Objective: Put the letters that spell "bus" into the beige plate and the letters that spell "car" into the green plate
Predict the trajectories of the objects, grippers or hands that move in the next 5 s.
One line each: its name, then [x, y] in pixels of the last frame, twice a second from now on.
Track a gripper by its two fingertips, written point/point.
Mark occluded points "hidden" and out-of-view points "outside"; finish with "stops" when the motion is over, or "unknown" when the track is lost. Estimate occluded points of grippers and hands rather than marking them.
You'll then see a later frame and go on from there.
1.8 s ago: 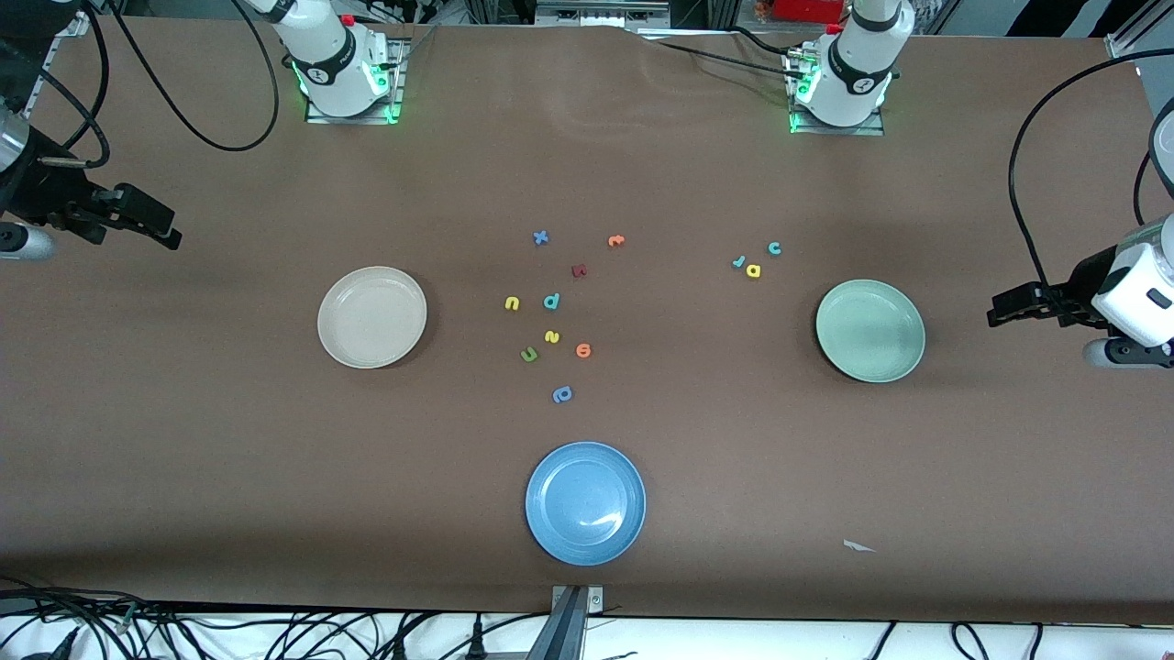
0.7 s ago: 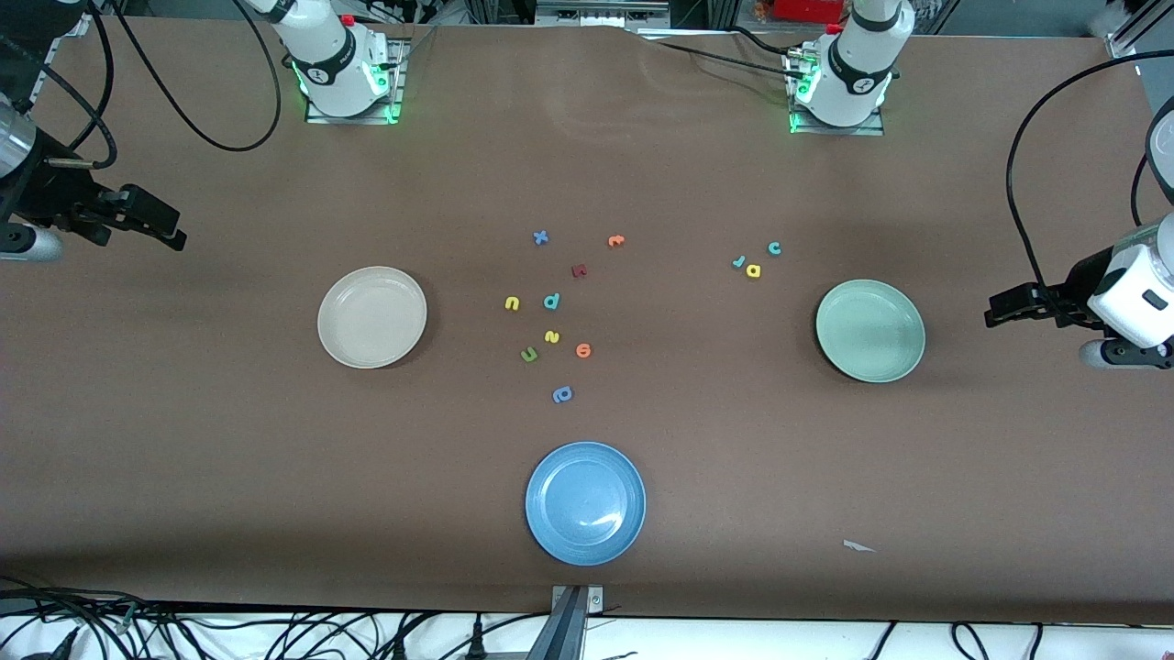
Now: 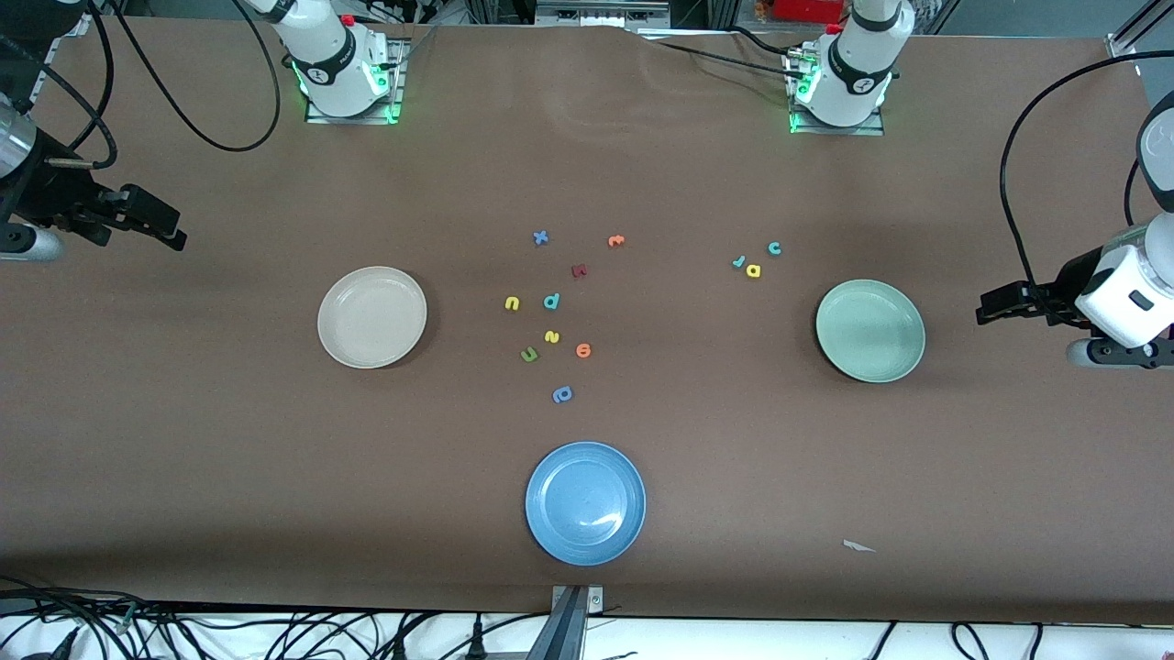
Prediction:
robot's left gripper: [980, 317]/[1045, 318] [979, 317]/[1043, 318] [978, 317]/[1042, 318] [977, 317]/[1042, 319] [977, 317]/[1042, 319] [977, 317]/[1041, 319] [975, 310]/[1039, 312] [974, 309]/[1037, 307] [890, 305]/[946, 296] [818, 309]/[866, 294] [792, 287]/[834, 273]
robot's right gripper: [111, 240]/[181, 245] [111, 240]/[181, 245] [111, 240]/[181, 245] [111, 240]/[181, 245] [111, 240]/[181, 245] [111, 240]/[181, 245] [111, 240]/[181, 245] [112, 239]/[181, 244] [147, 242]/[216, 243] [266, 272]/[327, 275] [419, 289]/[471, 304]

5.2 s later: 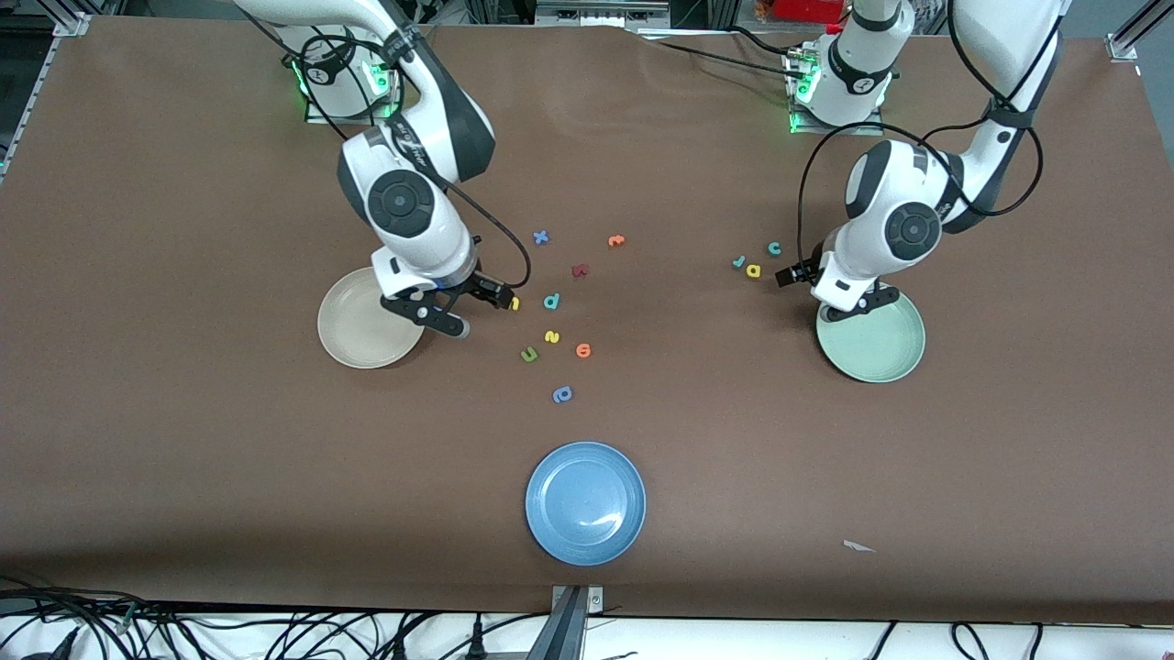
yellow letter u: [512, 302] hidden [512, 302] [512, 302] [512, 302] hidden hidden hidden hidden hidden [383, 299]
robot's left gripper: [784, 279]/[826, 265] [762, 267]/[803, 254] [760, 253]/[798, 241] [762, 254]/[794, 245] [761, 249]/[793, 242] [758, 246]/[786, 240] [763, 244]/[778, 241] [769, 243]/[772, 242] [770, 244]/[773, 243] [770, 254]/[799, 247] [774, 261]/[804, 254]
robot's right gripper: [447, 284]/[495, 304] [472, 290]/[505, 307] [477, 290]/[509, 301] [496, 296]/[522, 304] [500, 303]/[522, 309] [502, 308]/[514, 311] [408, 311]/[422, 312] [372, 307]/[385, 307] [360, 304]/[402, 305] [439, 298]/[477, 313] [509, 299]/[551, 318]

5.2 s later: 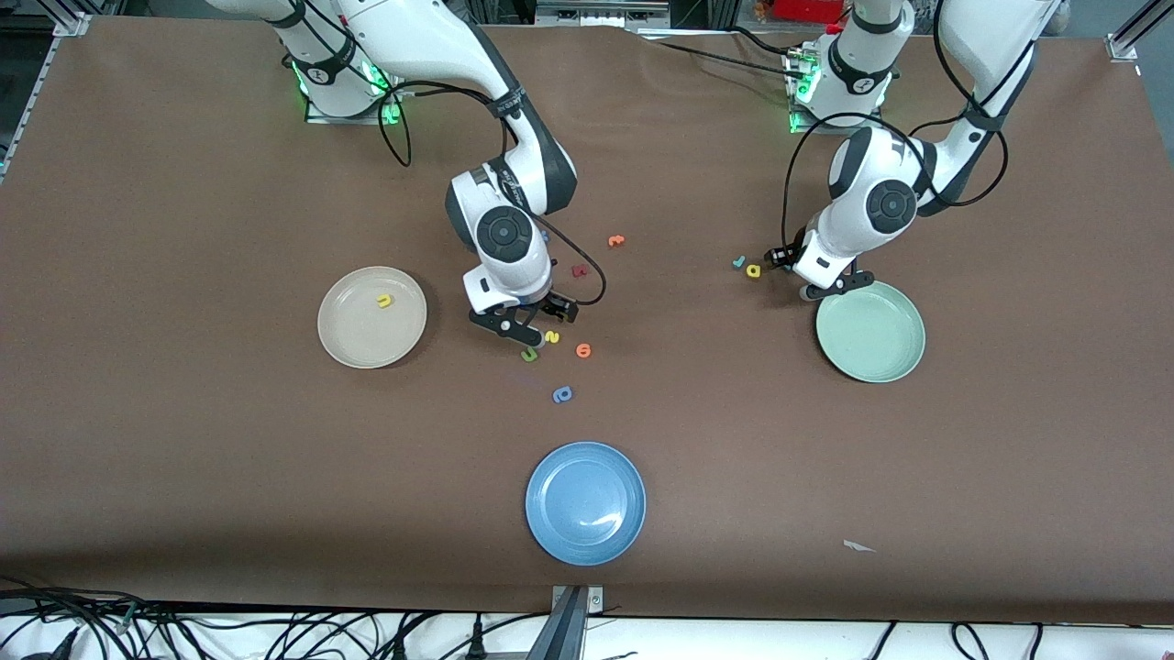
teal letter b: hidden hidden [552, 304] [552, 304] hidden hidden hidden [358, 307] [350, 310] hidden hidden
robot's left gripper: [771, 264]/[799, 257] [774, 264]/[790, 260] [776, 265]/[788, 262] [806, 282]/[819, 278] [859, 294]/[873, 292] [843, 303]/[865, 299] [797, 312]/[840, 295] [745, 299]/[783, 277] [735, 283]/[770, 262] [733, 276]/[765, 257] [736, 274]/[759, 259]
robot's right gripper: [517, 300]/[559, 317] [529, 304]/[562, 314] [540, 299]/[567, 306] [543, 300]/[564, 305] [536, 303]/[548, 306] [446, 310]/[461, 312] [374, 306]/[388, 305] [335, 306]/[356, 304] [338, 304]/[388, 304] [441, 313]/[489, 326] [505, 329]/[544, 355]

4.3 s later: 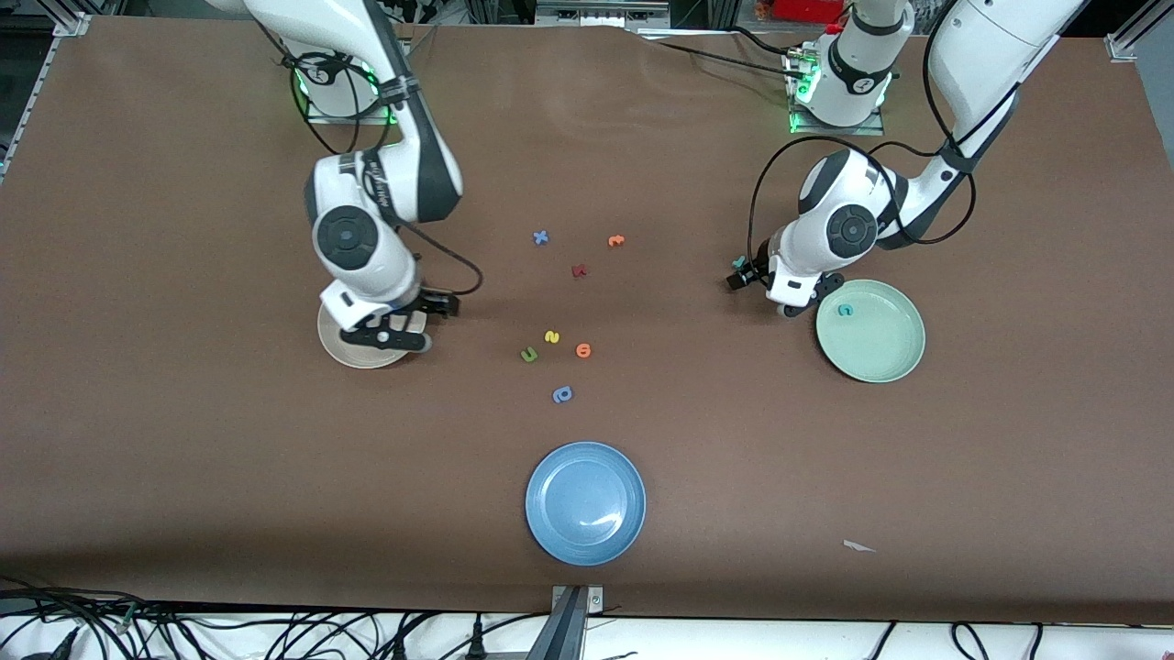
robot's left gripper: [733, 278]/[766, 258] [735, 274]/[762, 257] [735, 274]/[756, 261] [735, 275]/[755, 262] [736, 275]/[755, 263] [741, 279]/[761, 265] [744, 281]/[764, 267] [740, 279]/[759, 265] [742, 275]/[754, 267] [745, 281]/[757, 272] [813, 297]/[827, 288]
robot's right gripper: [391, 307]/[442, 314] [488, 325]/[530, 347] [523, 333]/[558, 362] [537, 329]/[567, 353] [545, 331]/[566, 347] [544, 327]/[565, 343] [549, 330]/[559, 338] [545, 328]/[555, 336] [507, 324]/[519, 331] [429, 317]/[443, 321] [367, 313]/[381, 315]

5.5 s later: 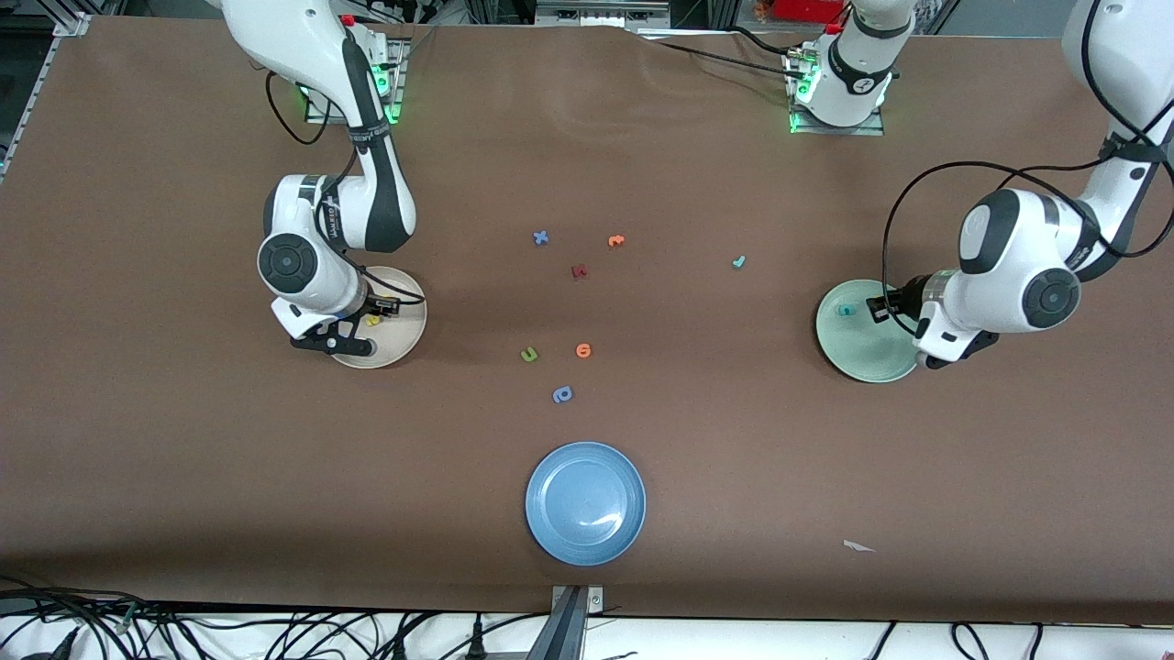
robot's left gripper: [869, 303]/[884, 296] [862, 306]/[885, 297] [826, 313]/[868, 293] [752, 298]/[793, 275] [720, 279]/[757, 256] [723, 270]/[758, 247] [720, 265]/[747, 246] [720, 265]/[743, 249] [720, 266]/[741, 252] stops
robot's right gripper: [356, 309]/[386, 313] [355, 312]/[406, 318] [279, 285]/[341, 291] [195, 239]/[268, 249] [168, 246]/[242, 253] [94, 237]/[165, 246] [101, 206]/[171, 214] [93, 202]/[166, 211] [73, 204]/[145, 216] [81, 215]/[153, 225] [84, 214]/[156, 224]

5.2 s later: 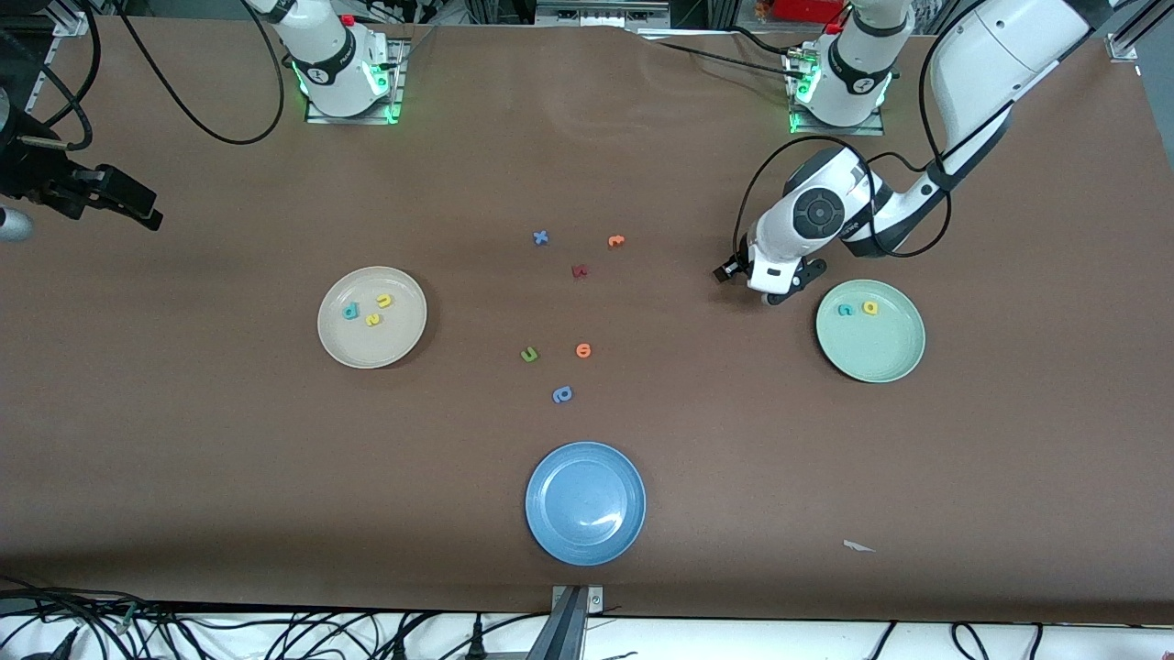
robot's left gripper: [729, 266]/[743, 257] [730, 275]/[743, 265] [739, 290]/[750, 281] [775, 294]/[788, 285] [853, 317]/[867, 309] [877, 344]/[919, 323] [931, 355]/[983, 334] [957, 352]/[1019, 335] [966, 363]/[1026, 342] [980, 352]/[1041, 333] [977, 331]/[1038, 316]

